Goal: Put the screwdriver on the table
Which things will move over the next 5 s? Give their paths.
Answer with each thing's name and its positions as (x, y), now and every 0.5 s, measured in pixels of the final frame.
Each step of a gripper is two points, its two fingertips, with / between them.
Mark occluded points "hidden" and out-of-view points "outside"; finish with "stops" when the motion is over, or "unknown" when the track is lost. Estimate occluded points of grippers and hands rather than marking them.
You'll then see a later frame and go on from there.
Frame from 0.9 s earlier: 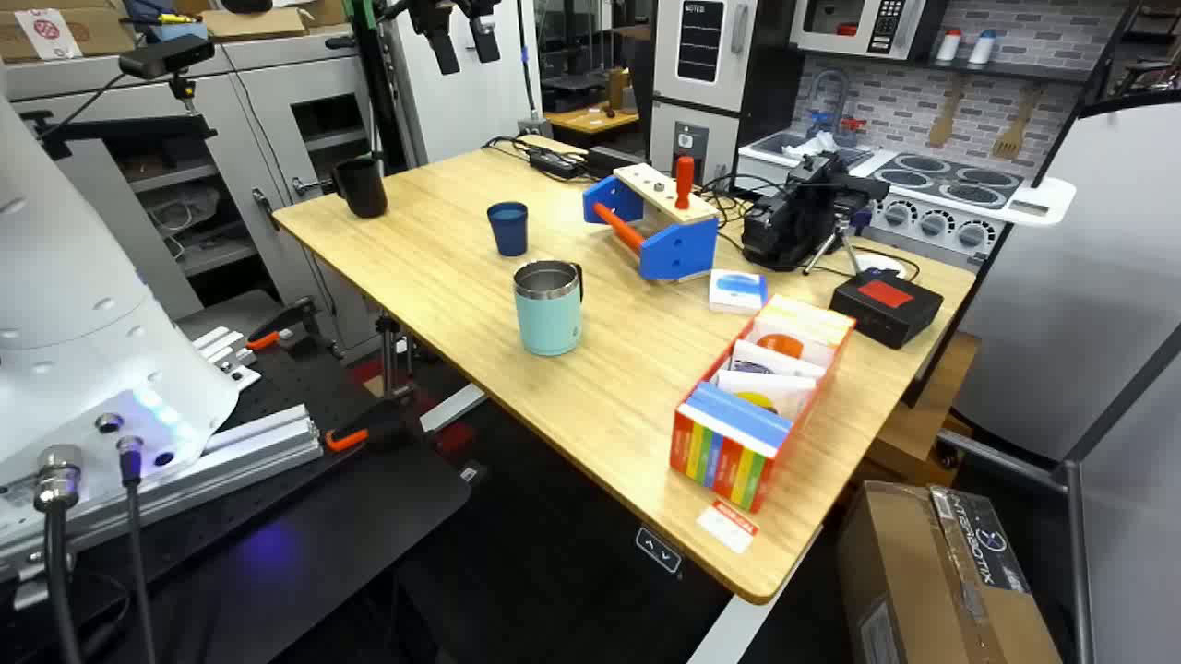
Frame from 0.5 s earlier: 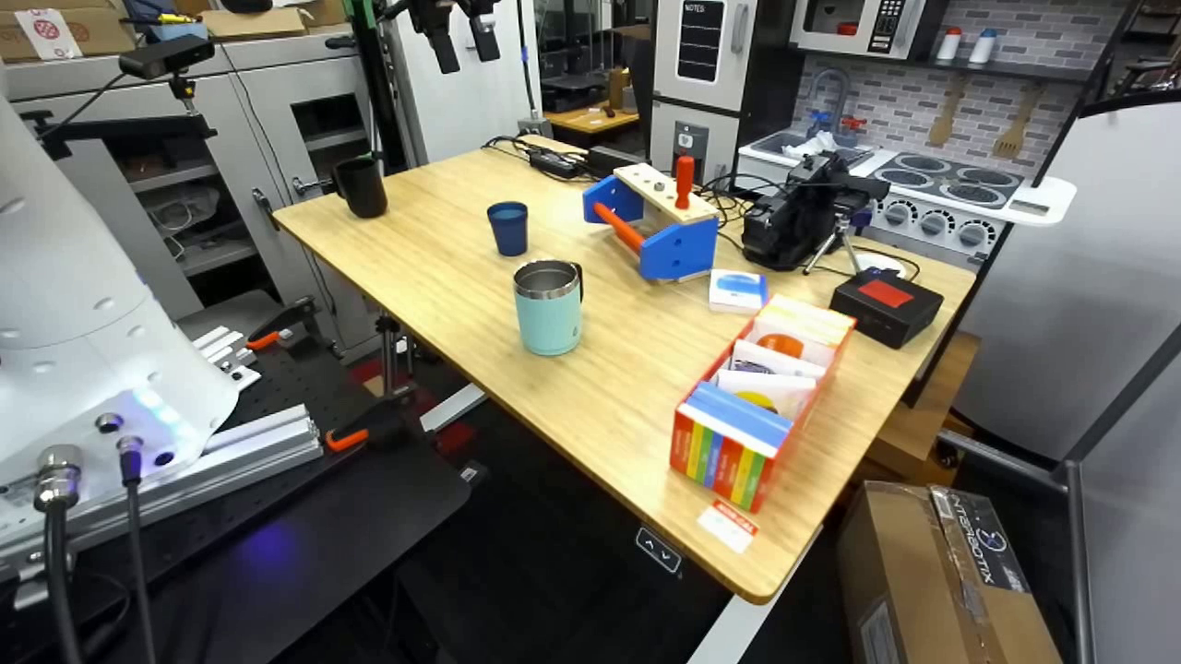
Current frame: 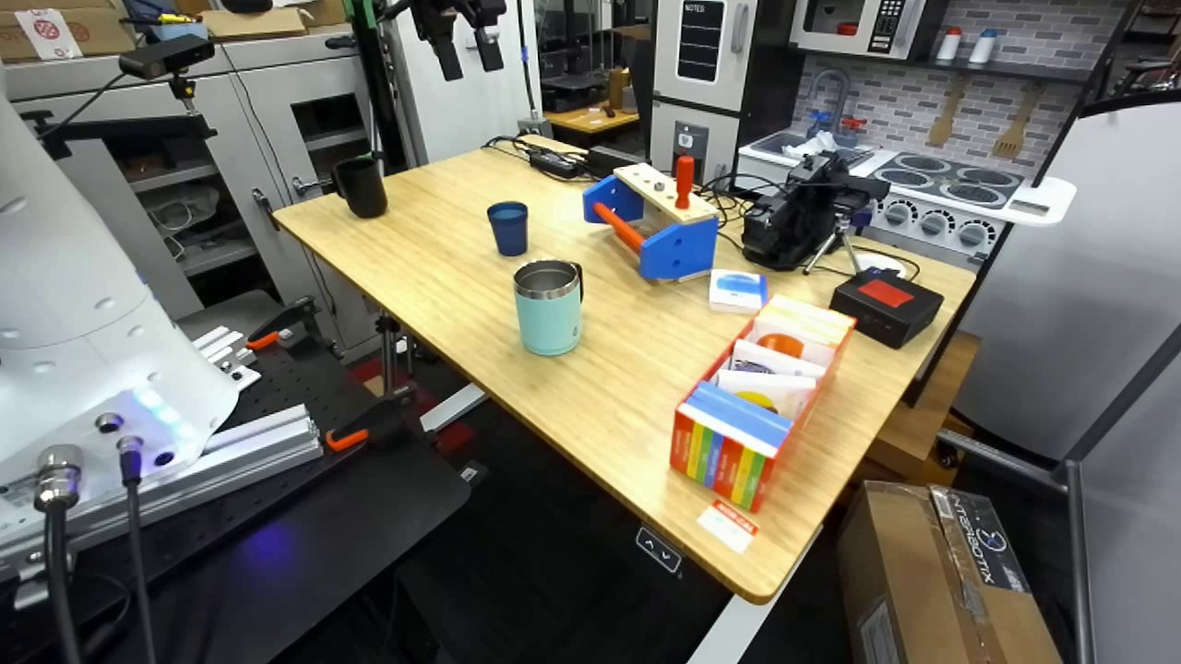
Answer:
red-handled toy screwdriver: (683, 188) (683, 188) (683, 188) (683, 188) (683, 188) (683, 188) (683, 188) (683, 186) (684, 175) (685, 158) (640, 116)
gripper: (497, 67)/(457, 78) (574, 70)/(532, 70) (597, 70)/(555, 69) (641, 70)/(601, 68) (680, 122)/(645, 111) (706, 155)/(673, 140) (702, 169)/(671, 153) (693, 180)/(670, 168) (684, 181)/(676, 176) (686, 141)/(676, 136) (643, 93)/(633, 90)

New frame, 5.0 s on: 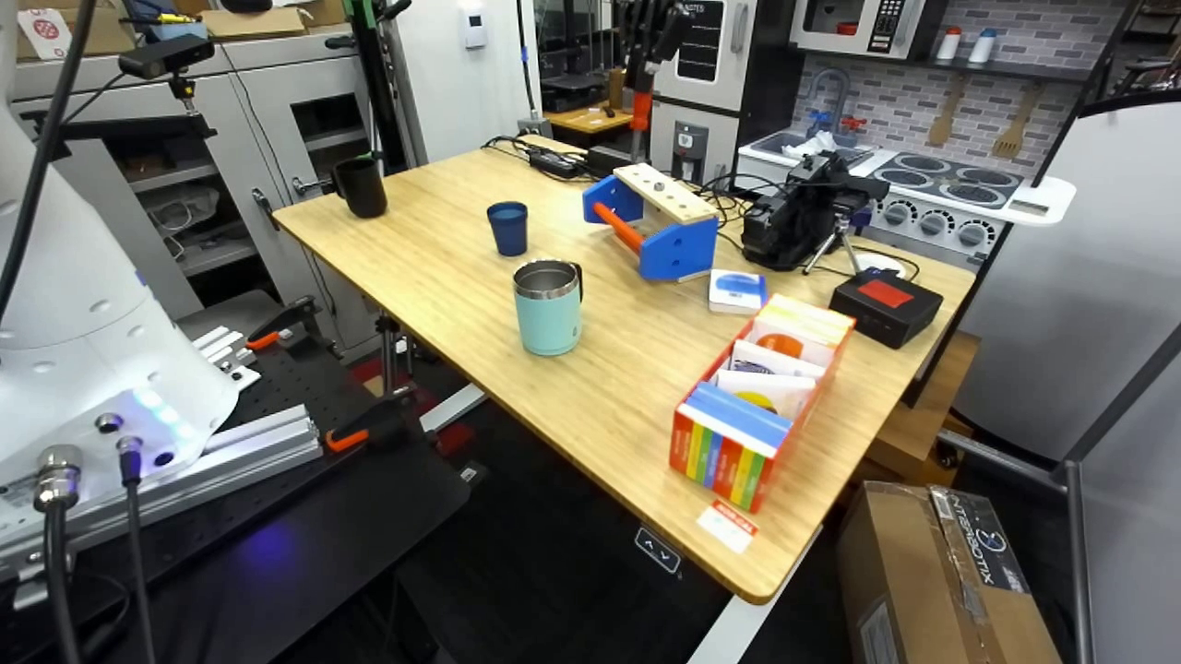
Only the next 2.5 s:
red-handled toy screwdriver: (640, 116) (564, 173) (539, 223) (539, 247) (548, 261) (555, 275)
gripper: (643, 93)/(633, 90) (573, 153)/(562, 147) (539, 214)/(528, 207) (553, 248)/(543, 241) (574, 248)/(546, 230) (631, 180)/(591, 163)

